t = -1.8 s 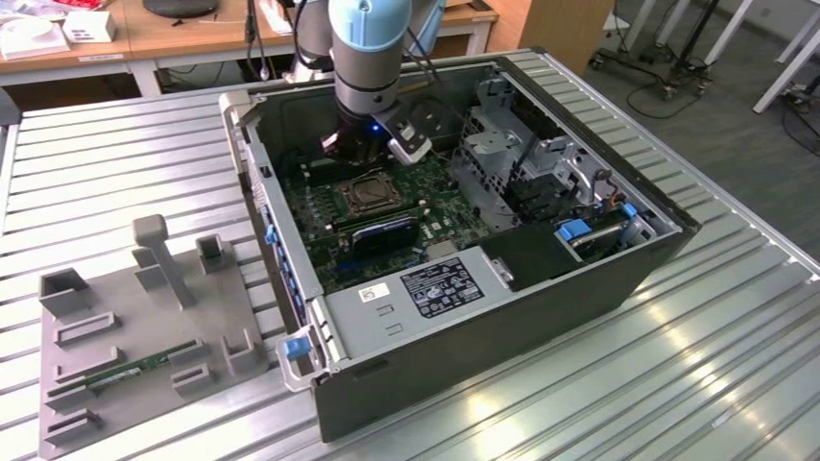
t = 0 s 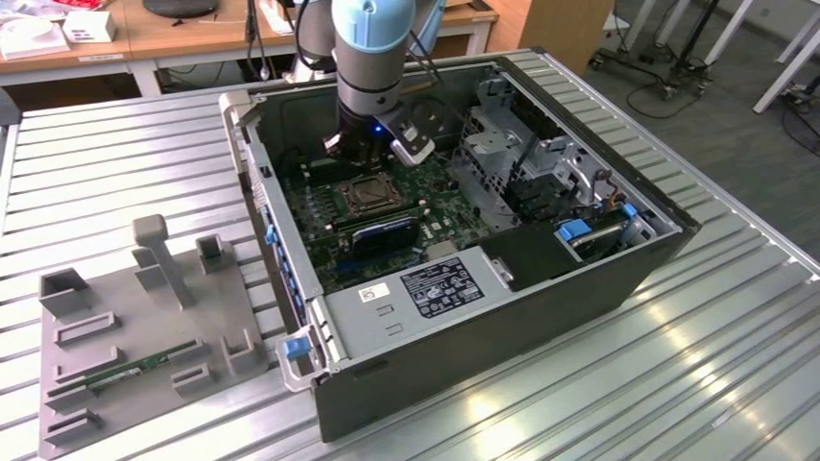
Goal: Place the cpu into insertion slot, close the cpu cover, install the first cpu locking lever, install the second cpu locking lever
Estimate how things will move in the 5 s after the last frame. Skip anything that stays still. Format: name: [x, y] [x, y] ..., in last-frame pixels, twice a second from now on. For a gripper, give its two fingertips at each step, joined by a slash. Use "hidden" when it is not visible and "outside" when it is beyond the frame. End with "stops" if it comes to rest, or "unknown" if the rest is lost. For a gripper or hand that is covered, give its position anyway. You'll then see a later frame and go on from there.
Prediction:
gripper: [365, 170]/[365, 170] [365, 170]/[365, 170] [365, 169]/[364, 169] [364, 167]/[363, 168] [364, 167]/[363, 167] [364, 167]/[364, 167] [364, 167]/[364, 167] [361, 168]/[361, 168] [353, 167]/[353, 168] [348, 165]/[348, 165] [346, 160]/[346, 160]

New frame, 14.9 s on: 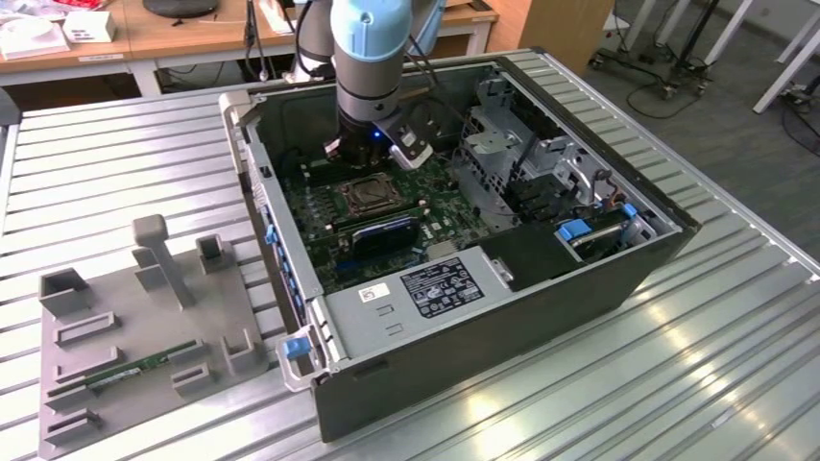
gripper: [365, 174]/[364, 174] [365, 174]/[364, 174] [365, 172]/[365, 172] [365, 169]/[365, 169] [364, 168]/[364, 168] [362, 166]/[361, 166] [357, 165]/[357, 165] [354, 162]/[354, 163] [353, 157]/[352, 157] stops

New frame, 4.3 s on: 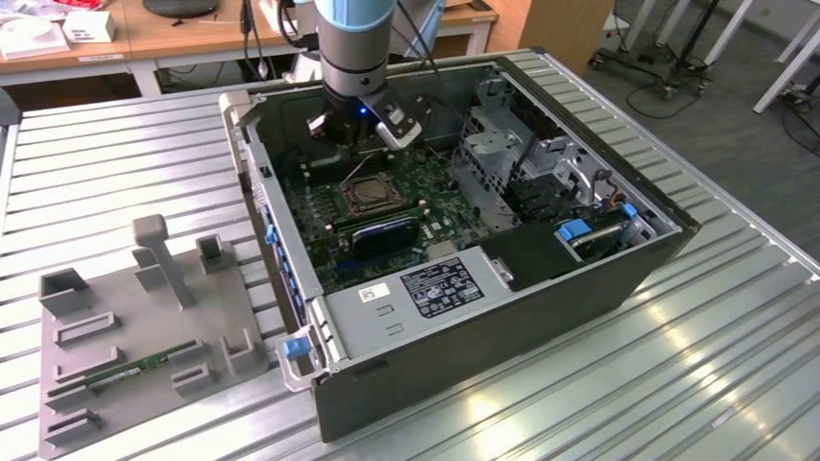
gripper: [352, 152]/[352, 152] [353, 152]/[353, 152] [356, 156]/[356, 156] [357, 157]/[356, 157] [358, 158]/[358, 158] [359, 159]/[359, 159] [360, 161]/[359, 161] [361, 162]/[360, 162] [362, 164]/[362, 164] stops

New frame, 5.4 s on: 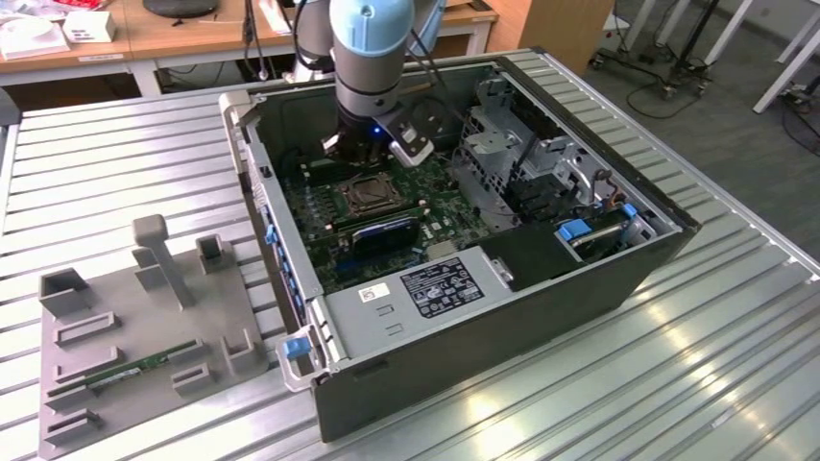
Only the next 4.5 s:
gripper: [364, 169]/[364, 169] [363, 167]/[362, 167] [362, 166]/[362, 167] [362, 166]/[362, 166] [358, 164]/[358, 165] stops

